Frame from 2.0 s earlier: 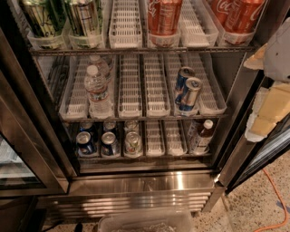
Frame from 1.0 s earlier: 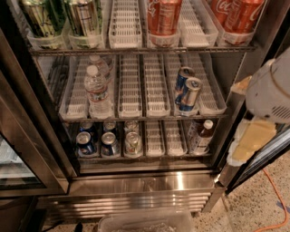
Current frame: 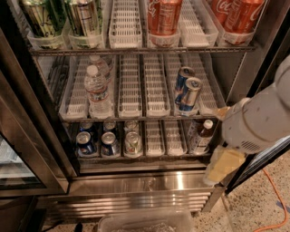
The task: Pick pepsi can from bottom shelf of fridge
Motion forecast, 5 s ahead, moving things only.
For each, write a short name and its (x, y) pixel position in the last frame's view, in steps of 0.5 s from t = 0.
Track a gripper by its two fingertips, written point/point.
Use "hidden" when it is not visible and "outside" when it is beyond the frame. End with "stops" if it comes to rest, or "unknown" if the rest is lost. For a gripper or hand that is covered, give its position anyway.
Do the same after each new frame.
robot gripper: (213, 112)/(206, 183) (187, 131)/(183, 198) (174, 139)/(171, 204) (162, 143)/(159, 207) (145, 148)/(140, 211) (131, 152)/(129, 213) (126, 154)/(126, 215) (119, 163)/(117, 222) (114, 169)/(104, 226) (115, 169)/(96, 222) (126, 159)/(97, 204)

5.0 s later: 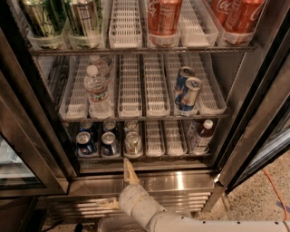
robot gripper: (126, 159)/(97, 204) (126, 160)/(97, 205) (124, 160)/(94, 198) (120, 159)/(90, 188) (118, 157)/(88, 180) (120, 155)/(91, 173) (122, 151)/(94, 166) (122, 149)/(94, 163) (121, 147)/(94, 160) (119, 145)/(94, 157) (117, 144)/(94, 154)

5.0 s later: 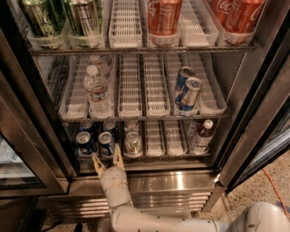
blue pepsi can: (107, 144) (108, 144) (109, 144) (109, 144) (109, 144) (110, 144) (110, 144) (109, 144) (106, 145) (104, 146) (100, 149)
blue pepsi can: (111, 131) (111, 131) (111, 131) (111, 131) (111, 131) (111, 131) (111, 131) (111, 131) (111, 132) (111, 133) (111, 138)
robot gripper: (117, 144)/(94, 154) (119, 143)/(96, 151) (122, 141)/(97, 149) (122, 139)/(97, 146) (123, 137)/(97, 143) (121, 137)/(99, 142) (120, 137)/(100, 142) (119, 137)/(99, 142) (116, 137)/(96, 143) (114, 137)/(92, 144) (110, 140)/(88, 148)

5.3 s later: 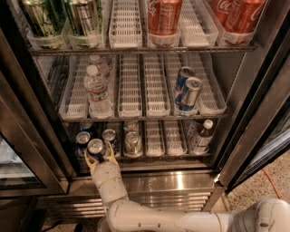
blue pepsi can: (98, 150) (99, 153) (103, 156) (109, 160) (116, 164) (129, 155) (142, 145) (153, 137) (156, 135) (161, 132) (180, 125)
robot gripper: (108, 142)/(86, 150) (110, 145)/(87, 154) (114, 148)/(91, 158) (119, 151)/(96, 163) (125, 154)/(101, 168) (140, 145)/(116, 160) (153, 135)/(129, 151) (166, 127)/(142, 143) (169, 124)/(145, 141) (174, 122)/(150, 138) (191, 115)/(168, 132)

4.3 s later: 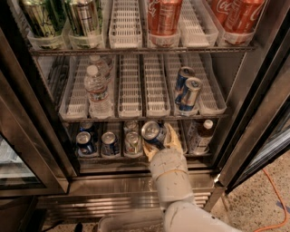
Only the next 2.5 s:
blue pepsi can: (155, 134) (174, 127) (193, 121) (199, 120) (176, 132) (159, 140)
robot gripper: (168, 124)/(144, 140) (185, 117)/(162, 134) (202, 111)/(180, 128) (208, 111)/(186, 129) (184, 121)/(164, 143) (167, 127)/(146, 152)

